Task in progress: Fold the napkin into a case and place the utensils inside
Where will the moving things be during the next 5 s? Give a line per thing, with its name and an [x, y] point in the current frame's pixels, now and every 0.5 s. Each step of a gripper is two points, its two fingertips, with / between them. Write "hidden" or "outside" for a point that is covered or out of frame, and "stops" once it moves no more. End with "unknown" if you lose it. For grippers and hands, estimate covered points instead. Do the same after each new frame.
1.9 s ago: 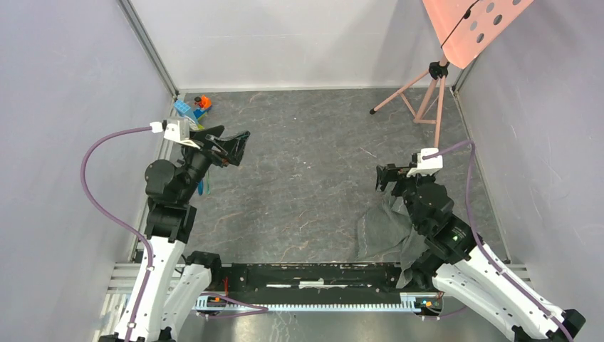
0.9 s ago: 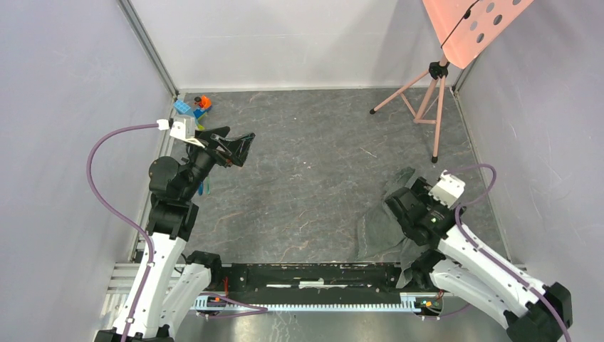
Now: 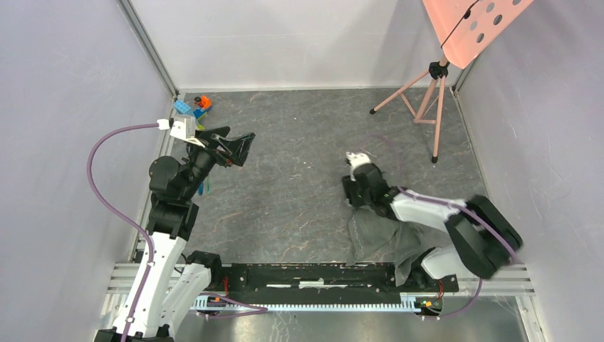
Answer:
gray cloth napkin: [387, 233] [374, 224] [361, 215] [322, 194] [314, 188] [318, 187] [320, 187] [320, 186] [321, 180] [312, 177] [300, 185]
robot's left gripper: [230, 126]/[252, 132] [226, 126]/[249, 131] [244, 129]/[263, 132] [257, 136]/[275, 137] [265, 148]/[288, 150] [267, 168]/[289, 167] [275, 203]/[292, 202] [266, 203]/[287, 201] [283, 185]/[283, 185] [244, 148]/[244, 148] [254, 119]/[261, 118]
robot's right gripper: [345, 197]/[356, 193] [298, 177]/[315, 167] [367, 210]/[390, 210] [331, 192]/[346, 186] [336, 190]/[355, 182] [377, 207]/[391, 205] [371, 203]/[386, 200] [372, 200]/[372, 200] [372, 185]/[372, 185] [375, 163]/[375, 163] [379, 133]/[383, 133]

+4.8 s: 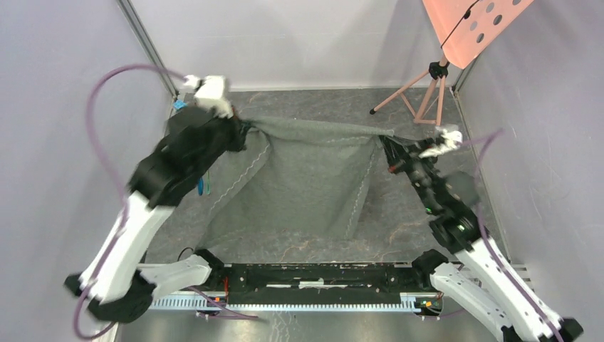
gray cloth napkin: [295, 180] [308, 197] [309, 197] [309, 195] [309, 194] [309, 192] [309, 177] stops
robot's left gripper: [250, 123]/[250, 123] [243, 130]/[267, 127] [272, 166]/[292, 156] [286, 125]/[295, 113] [256, 122]/[271, 107] [273, 160]/[290, 147] [266, 150]/[281, 135] [277, 133]/[292, 120] [283, 127]/[299, 122] [279, 130]/[296, 127] [276, 129]/[293, 125]
robot's right gripper: [382, 133]/[382, 133] [363, 138]/[385, 135] [341, 161]/[360, 157] [344, 170]/[362, 165] [353, 170]/[371, 167] [358, 172]/[374, 170] [347, 142]/[363, 140] [363, 150]/[381, 149] [379, 194]/[394, 198] [363, 205]/[373, 206] [357, 195]/[365, 195]

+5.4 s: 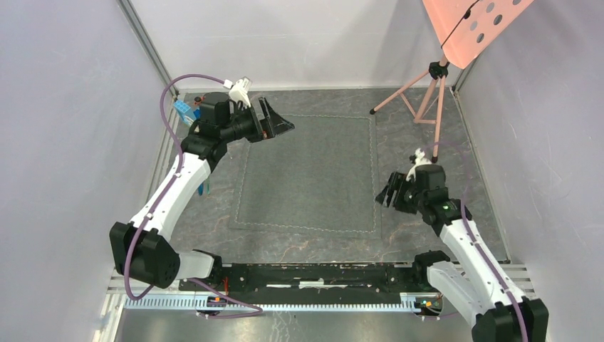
gray cloth napkin: [309, 174] [309, 174] [309, 174] [310, 174] [313, 172] [314, 171] [314, 171] [314, 171] [314, 170] [315, 180] [316, 194]
robot's left gripper: [276, 130]/[293, 126] [278, 132]/[294, 128] [278, 131]/[293, 126] [275, 130]/[289, 124] [267, 150]/[289, 142] [238, 220]/[254, 210] [241, 235]/[252, 225] [245, 234]/[255, 225] [251, 212]/[251, 212] [176, 175]/[176, 175] [241, 97]/[241, 97]
robot's right gripper: [376, 198]/[392, 202] [374, 227]/[386, 232] [371, 228]/[383, 233] [373, 230]/[379, 233] [380, 223]/[380, 223] [388, 214]/[388, 214] [388, 212]/[388, 212] [388, 212]/[388, 212] [378, 208]/[378, 208] [386, 190]/[386, 190] [393, 134]/[393, 134]

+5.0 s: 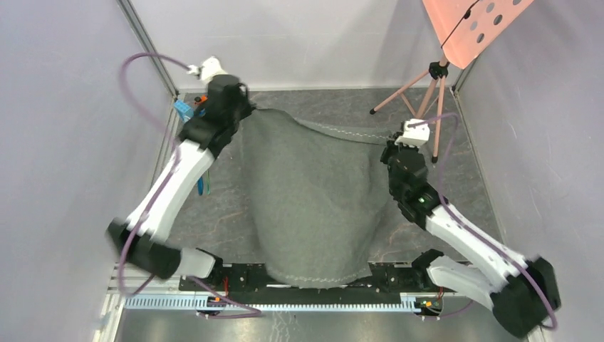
gray cloth napkin: [316, 196] [320, 162] [318, 171] [319, 181] [319, 183] stops
robot's left gripper: [244, 99]/[244, 99] [264, 116]/[264, 116] [255, 165]/[255, 165] [250, 176]/[250, 176] [252, 206]/[252, 206] [251, 202]/[251, 202] [249, 206]/[249, 206] [248, 208]/[248, 208] stops
robot's right gripper: [393, 135]/[393, 135] [389, 126]/[389, 126] [371, 175]/[371, 175] [376, 188]/[376, 188] [381, 203]/[381, 203] [384, 202]/[384, 202] [385, 207]/[385, 207] [385, 210]/[385, 210] [385, 212]/[385, 212] stops

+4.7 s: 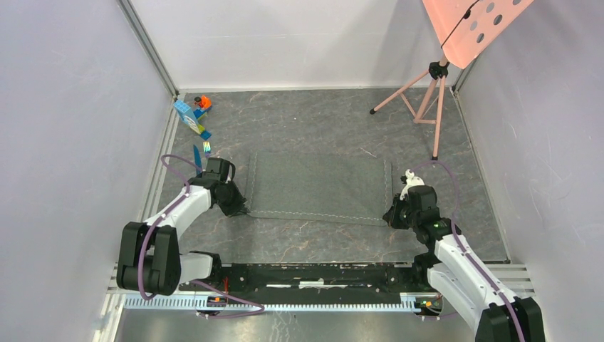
robot's left gripper: [247, 211]/[247, 211] [245, 209]/[245, 209] [243, 210]/[245, 208] [244, 202]/[258, 192] [242, 198]/[260, 184] [259, 163]/[274, 148] [257, 158]/[272, 143] [256, 151]/[270, 135] [249, 147]/[266, 132] [252, 191]/[270, 177] [246, 178]/[265, 164]
robot's right gripper: [385, 217]/[385, 217] [384, 214]/[384, 214] [382, 213]/[384, 213] [370, 202]/[384, 202] [370, 198]/[389, 199] [363, 164]/[379, 168] [363, 157]/[378, 159] [366, 158]/[381, 161] [361, 152]/[378, 152] [359, 192]/[374, 192] [370, 181]/[391, 181]

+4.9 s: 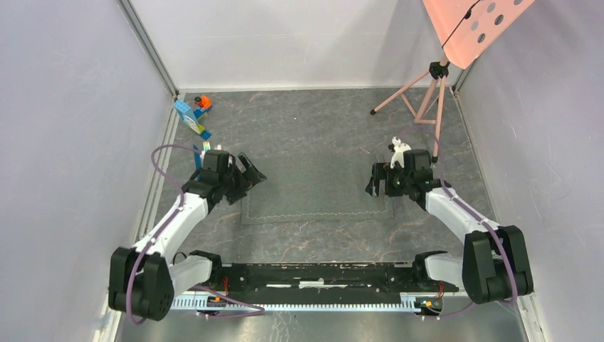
gray cloth napkin: [317, 187] [317, 187] [317, 187] [317, 187] [333, 186] [338, 186] [320, 188] [317, 188] stops
robot's left gripper: [247, 192]/[265, 178] [231, 120]/[254, 113] [236, 136]/[259, 132] stops
robot's right gripper: [367, 189]/[388, 187] [374, 179]/[392, 178] [377, 187]/[391, 186] [381, 186]/[381, 186] [404, 184]/[404, 184] [383, 173]/[383, 173] [315, 183]/[315, 183] [299, 182]/[299, 182] [295, 184]/[295, 184] [283, 188]/[291, 184] [300, 163]/[316, 158]

